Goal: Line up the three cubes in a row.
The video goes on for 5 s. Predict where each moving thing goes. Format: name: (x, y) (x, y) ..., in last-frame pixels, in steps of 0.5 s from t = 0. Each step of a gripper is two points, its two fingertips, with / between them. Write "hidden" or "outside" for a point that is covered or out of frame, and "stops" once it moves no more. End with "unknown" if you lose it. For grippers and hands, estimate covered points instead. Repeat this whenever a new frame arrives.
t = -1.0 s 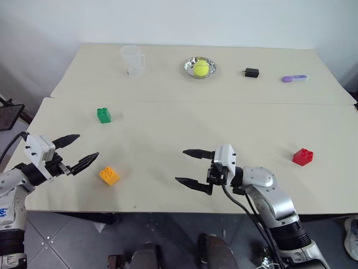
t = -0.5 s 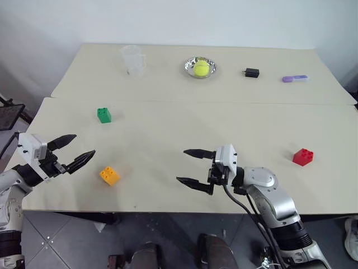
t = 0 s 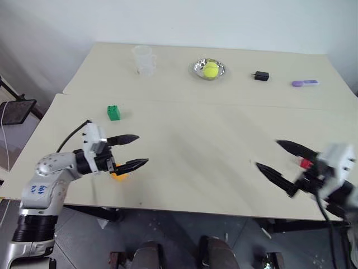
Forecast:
red toy block: (308, 161) (308, 160) (303, 156) (304, 156) (286, 155) (218, 156) (206, 154) stops
green toy block: (114, 113) (112, 114) (107, 116) (107, 116) (103, 117) (106, 116) (105, 116) (105, 116) (105, 116) (103, 116) (124, 125)
orange toy block: (119, 172) (116, 173) (113, 174) stops
left gripper: (139, 137)/(149, 160) (156, 136)/(162, 159) (160, 134)/(165, 159) (164, 141)/(168, 166) (156, 139)/(162, 164) (150, 141)/(157, 165) (133, 137)/(143, 160) (34, 159)/(59, 163) (65, 130)/(90, 129) (91, 116)/(110, 116) (119, 122)/(131, 127)
right gripper: (276, 141)/(256, 163) outside (354, 159)/(330, 176) (308, 144)/(296, 162) (285, 149)/(277, 160) (215, 149)/(211, 163) (200, 145)/(201, 164) (220, 132)/(217, 158) (238, 129)/(227, 155) (224, 136)/(216, 162) (228, 140)/(220, 167)

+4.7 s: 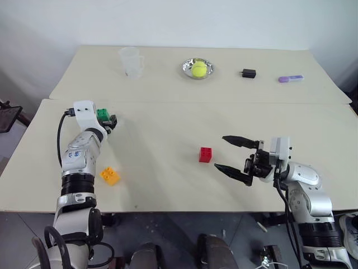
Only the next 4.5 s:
green toy block: (102, 116) (138, 132) (169, 146) (175, 152) (170, 153) (176, 153) (176, 153) (177, 153) (175, 153) (173, 153)
orange toy block: (110, 176) (112, 175) (113, 174) (111, 176) (108, 177) (114, 174) (114, 171) (126, 159) (137, 154) (144, 152)
left gripper: (96, 115)/(114, 115) (134, 127)/(143, 135) (167, 139)/(169, 152) (165, 134)/(167, 149) (128, 123)/(134, 145) (64, 170)/(81, 187) (97, 166)/(109, 179) (125, 153)/(133, 164) (136, 148)/(139, 163) (143, 143)/(143, 164)
right gripper: (222, 137)/(214, 164) (233, 142)/(224, 169) (242, 147)/(232, 174) (241, 149)/(230, 176) (226, 146)/(219, 176) (190, 157)/(192, 192) (199, 160)/(200, 194) (209, 163)/(208, 195) (219, 161)/(216, 191) (225, 158)/(219, 187)

